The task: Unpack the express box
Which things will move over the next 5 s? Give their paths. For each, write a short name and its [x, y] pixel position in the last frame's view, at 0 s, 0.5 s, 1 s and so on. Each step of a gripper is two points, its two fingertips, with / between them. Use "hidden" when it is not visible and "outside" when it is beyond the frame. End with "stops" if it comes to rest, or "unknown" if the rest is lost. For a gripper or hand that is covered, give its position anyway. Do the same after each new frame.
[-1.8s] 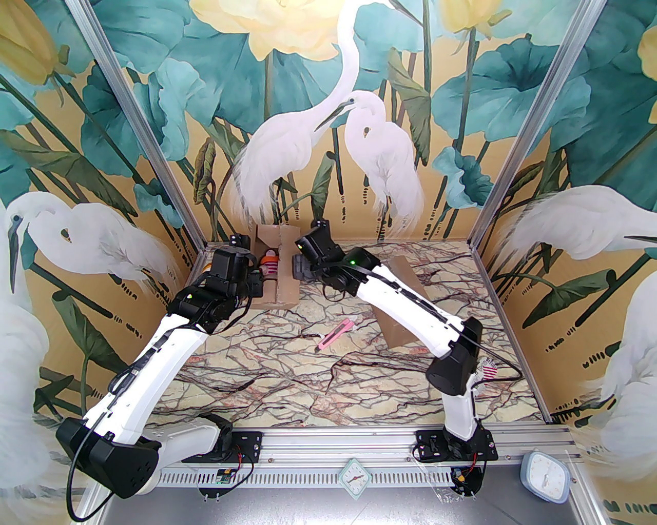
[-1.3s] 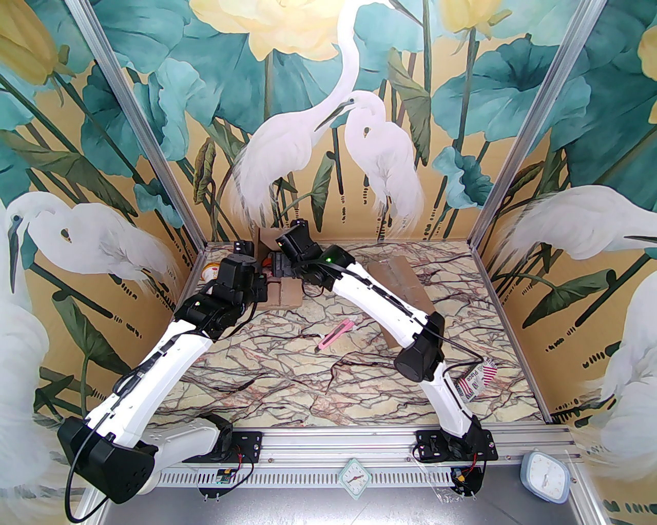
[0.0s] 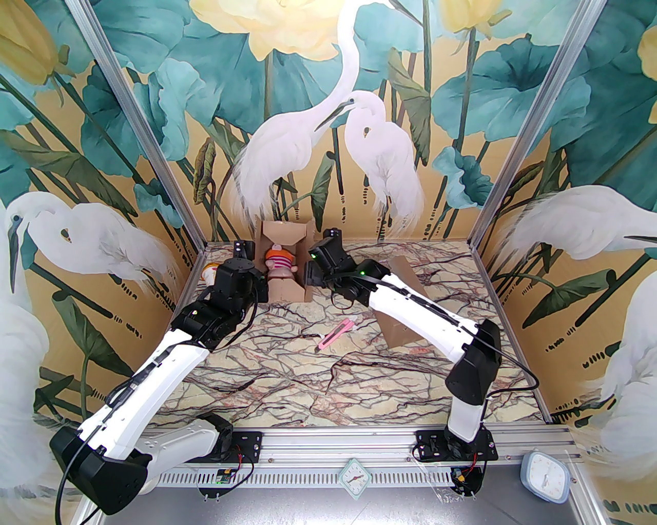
open cardboard box: [282, 269] [283, 269] [285, 271] [292, 274] [298, 276] [302, 278] [305, 281] [307, 283] [294, 285] [279, 287] [264, 288]
plush doll in striped shirt: [280, 267] [282, 268] [284, 270] [289, 273] [293, 275] [294, 276] [296, 277] [296, 270] [307, 240] [311, 249] [313, 269]
left gripper: [259, 282]/[264, 286] [260, 283]/[265, 288] [261, 285]/[266, 289] [266, 288]/[271, 292] [271, 290]/[275, 294] [273, 292]/[277, 296] [275, 294]/[279, 299] [275, 290]/[280, 294] [270, 288]/[274, 292] [257, 284]/[262, 288] [243, 279]/[247, 283]
right gripper: [305, 271]/[307, 281] [301, 265]/[302, 276] [283, 261]/[285, 273] [277, 265]/[281, 280] [283, 271]/[288, 287] [287, 274]/[293, 289] [291, 279]/[298, 291] [293, 276]/[299, 290] [304, 248]/[307, 262] [309, 250]/[311, 263] [313, 261]/[315, 273]

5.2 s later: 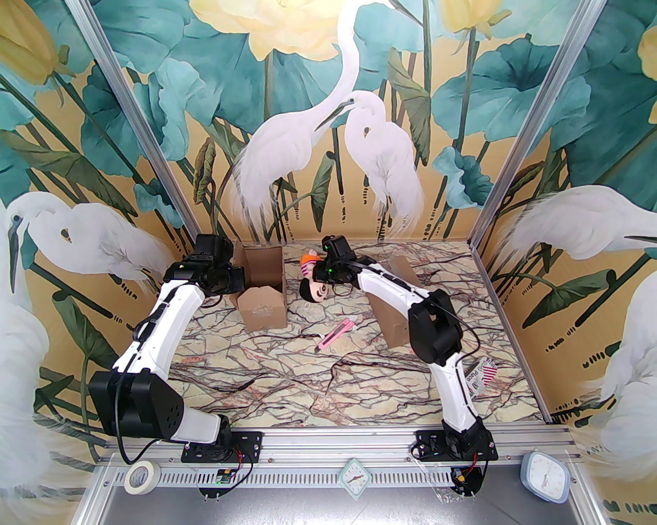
left gripper: [240, 278]/[244, 282] [248, 274]/[257, 285] [282, 274]/[293, 289] [331, 302]/[343, 312] [328, 326]/[343, 336] [327, 328]/[341, 337] [326, 331]/[338, 339] [330, 326]/[341, 334] [332, 321]/[347, 330] [332, 333]/[346, 343] [332, 333]/[343, 342]
right gripper: [311, 268]/[313, 279] [310, 260]/[312, 274] [342, 248]/[342, 262] [371, 257]/[370, 272] [368, 267]/[367, 282] [368, 266]/[367, 281] [368, 266]/[367, 281] [374, 268]/[372, 283] [382, 271]/[380, 286] [386, 275]/[383, 290] [388, 275]/[385, 289]

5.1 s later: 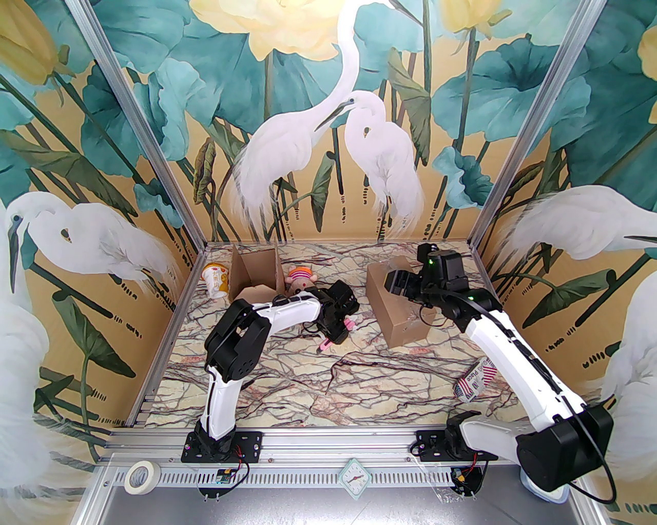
pink utility knife: [337, 334] [336, 333] [344, 315] [352, 299] [358, 298] [360, 295] [360, 294] [363, 291] [372, 280] [379, 274] [382, 275]
left gripper: [332, 333]/[343, 341] [332, 332]/[340, 338] [338, 316]/[346, 322] [345, 302]/[352, 307] [351, 302]/[358, 307] [354, 300]/[361, 305] [350, 304]/[357, 309] [352, 301]/[359, 306] [358, 293]/[366, 299] [363, 289]/[371, 295] [364, 288]/[373, 296]
right gripper: [388, 275]/[385, 289] [390, 275]/[387, 289] [381, 282]/[378, 297] [371, 288]/[369, 303] [366, 279]/[367, 296] [367, 274]/[370, 292] [369, 271]/[373, 289] [369, 270]/[373, 288] [369, 270]/[376, 284] [371, 271]/[379, 282] [376, 274]/[383, 281]

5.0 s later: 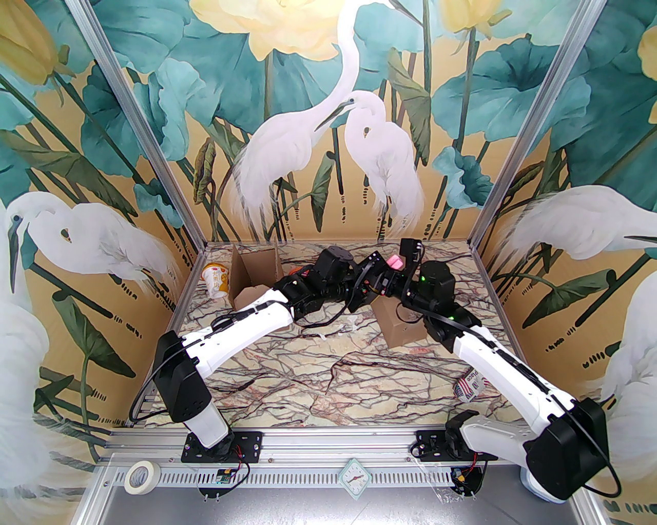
pink utility knife: [382, 275] [394, 272] [426, 262] [423, 251] [403, 246] [395, 245] [392, 246] [391, 247] [390, 249] [390, 253] [388, 254]
left gripper: [364, 288]/[374, 296] [365, 292]/[381, 306] [370, 275]/[383, 287] [377, 264]/[386, 274] [372, 260]/[381, 270] [372, 262]/[380, 273] [372, 262]/[380, 273] [372, 262]/[380, 273] [371, 261]/[379, 272] [368, 265]/[376, 274] [363, 261]/[369, 273]
right gripper: [377, 274]/[383, 281] [387, 271]/[393, 279] [416, 262]/[423, 269] [414, 254]/[422, 259] [395, 248]/[403, 252] [386, 247]/[396, 251] [385, 248]/[394, 251] [384, 248]/[393, 251] [383, 250]/[392, 253] [383, 254]/[392, 257] [380, 256]/[390, 260]

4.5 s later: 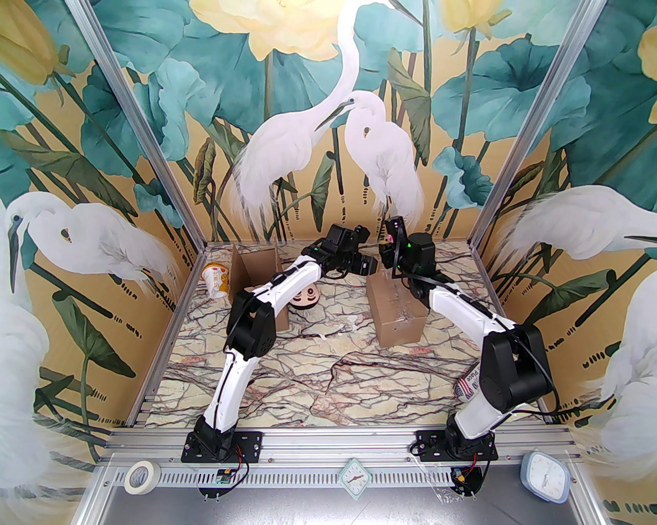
pink utility knife: [390, 253] [388, 254] [386, 255] [385, 255] [384, 255] [384, 256] [384, 259] [386, 263] [392, 269] [397, 277] [399, 281]
left gripper: [368, 265]/[376, 274] [363, 261]/[369, 273] [359, 258]/[362, 273] [363, 263]/[363, 277] [366, 267]/[363, 282] stops
right gripper: [383, 254]/[392, 257] [380, 256]/[390, 260] [377, 257]/[387, 262] [376, 257]/[387, 262] [376, 256]/[386, 261] [376, 256]/[386, 262] [376, 259]/[386, 264] [378, 263]/[388, 268] [383, 269]/[393, 274] [388, 278]/[398, 283] [390, 281]/[400, 286]

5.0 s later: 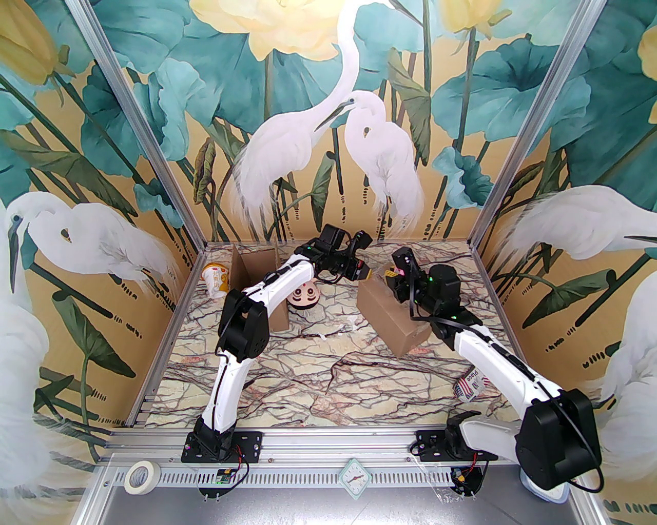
pink utility knife: [399, 281] [394, 274] [392, 272] [395, 278] [399, 284] [406, 291] [410, 296] [414, 300] [410, 297] [406, 295] [402, 294]
taped cardboard box: [396, 310] [396, 310] [396, 310] [397, 311] [398, 312] [398, 312] [398, 313] [398, 316] [394, 313] [388, 311] [381, 310]
left gripper: [372, 268]/[368, 280] [372, 268]/[368, 281] [373, 269]/[368, 282] [374, 271]/[369, 283] [375, 272]/[370, 284] [375, 272]/[370, 284] [375, 272]/[370, 284] [376, 274]/[371, 286] [368, 274]/[363, 287] [361, 273]/[356, 286] [355, 272]/[350, 285]
right gripper: [390, 281]/[400, 286] [385, 274]/[396, 279] [384, 272]/[394, 277] [387, 278]/[397, 283] [391, 284]/[401, 289] [397, 291]/[408, 296] [402, 296]/[412, 301] [405, 300]/[416, 305] [402, 297]/[412, 302] [397, 295]/[407, 301] [392, 294]/[403, 299]

